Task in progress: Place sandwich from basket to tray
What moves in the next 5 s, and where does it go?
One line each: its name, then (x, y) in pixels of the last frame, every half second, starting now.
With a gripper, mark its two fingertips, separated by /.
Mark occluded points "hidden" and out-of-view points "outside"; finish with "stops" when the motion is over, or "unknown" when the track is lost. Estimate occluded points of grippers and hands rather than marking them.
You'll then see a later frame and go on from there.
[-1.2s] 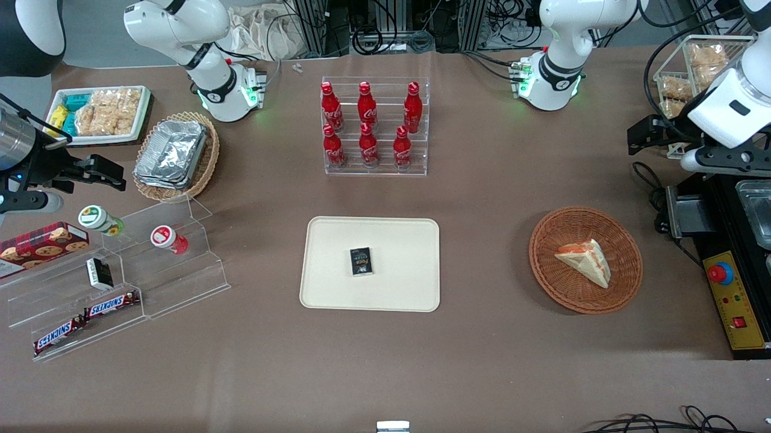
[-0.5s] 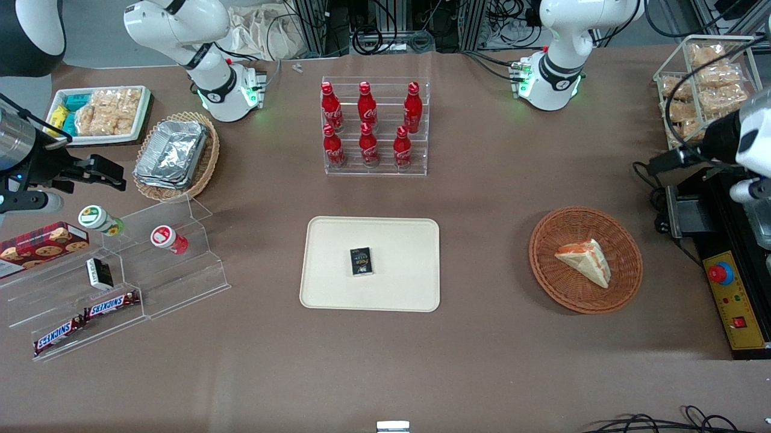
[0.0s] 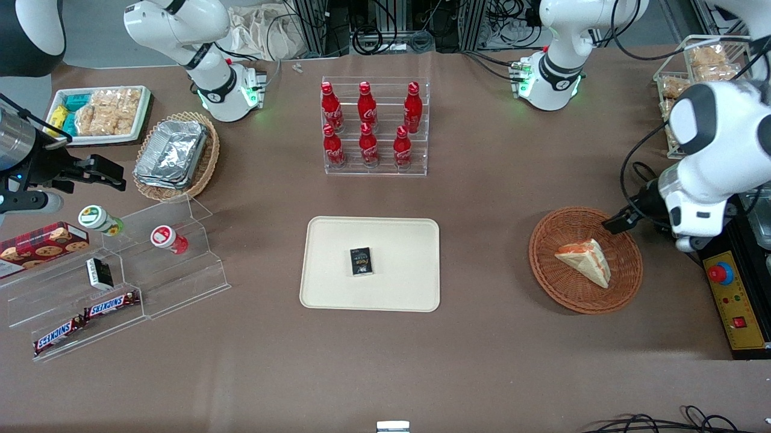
triangular sandwich: (585, 261) (585, 261) (590, 259) (594, 258) (546, 252) (483, 244) (435, 247) (427, 264) stops
right gripper: (604, 224)/(611, 232) (582, 250)/(591, 259) (583, 250)/(591, 260) (584, 249)/(592, 260) (536, 246)/(547, 254) (474, 242)/(489, 246) (427, 247)/(445, 249) (419, 267)/(436, 270) (431, 266)/(448, 269) (487, 255)/(502, 260) (544, 244)/(555, 251)

